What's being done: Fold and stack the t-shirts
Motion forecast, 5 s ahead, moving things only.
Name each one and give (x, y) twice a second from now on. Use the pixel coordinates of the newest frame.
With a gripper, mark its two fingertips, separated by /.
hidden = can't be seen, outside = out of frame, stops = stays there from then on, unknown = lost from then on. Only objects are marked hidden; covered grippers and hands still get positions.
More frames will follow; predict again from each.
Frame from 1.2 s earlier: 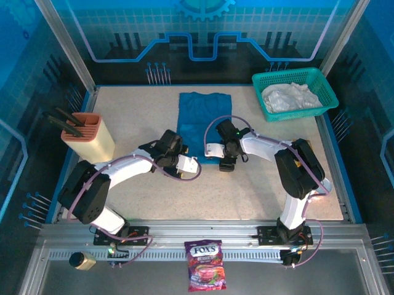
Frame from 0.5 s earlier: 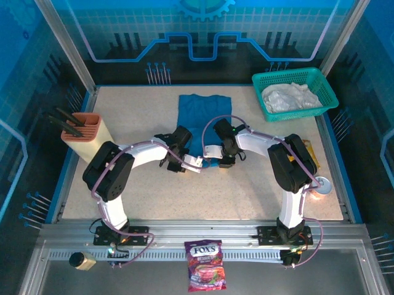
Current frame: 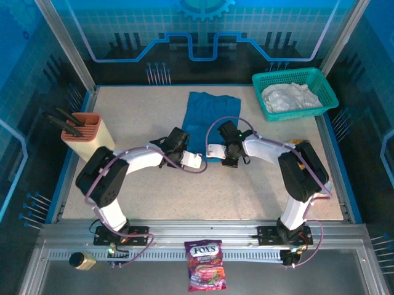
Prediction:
blue t-shirt: (209, 128) (210, 140) (209, 153) (209, 149) (210, 148) (210, 146) (210, 145) (210, 145) (210, 143) (208, 130) (206, 112)
robot's left gripper: (184, 157)/(184, 157) (185, 166)/(185, 166) (185, 165)/(185, 165) (189, 129)/(189, 130) (194, 126)/(194, 127) (189, 107)/(194, 122) (153, 88)/(173, 95) (168, 147)/(184, 148) (175, 152)/(184, 152) (184, 140)/(184, 140) (181, 114)/(181, 114)
robot's right gripper: (225, 160)/(225, 160) (228, 169)/(228, 169) (232, 172)/(233, 172) (232, 140)/(232, 139) (233, 135)/(233, 135) (229, 131)/(239, 121) (237, 128)/(254, 126) (232, 151)/(244, 152) (232, 153)/(236, 153) (228, 141)/(229, 141) (227, 118)/(227, 118)

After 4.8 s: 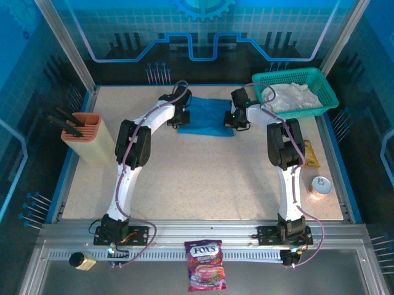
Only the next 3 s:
blue t-shirt: (206, 117) (206, 106) stops
robot's left gripper: (180, 124)/(180, 124) (181, 114)/(181, 114) (165, 83)/(184, 85) (124, 119)/(149, 121) (123, 143)/(145, 143) (128, 135)/(148, 135) (129, 136)/(149, 136)
robot's right gripper: (228, 126)/(228, 126) (225, 113)/(228, 113) (224, 100)/(242, 101) (252, 135)/(275, 133) (254, 150)/(275, 146) (256, 135)/(276, 132) (255, 136)/(275, 133)

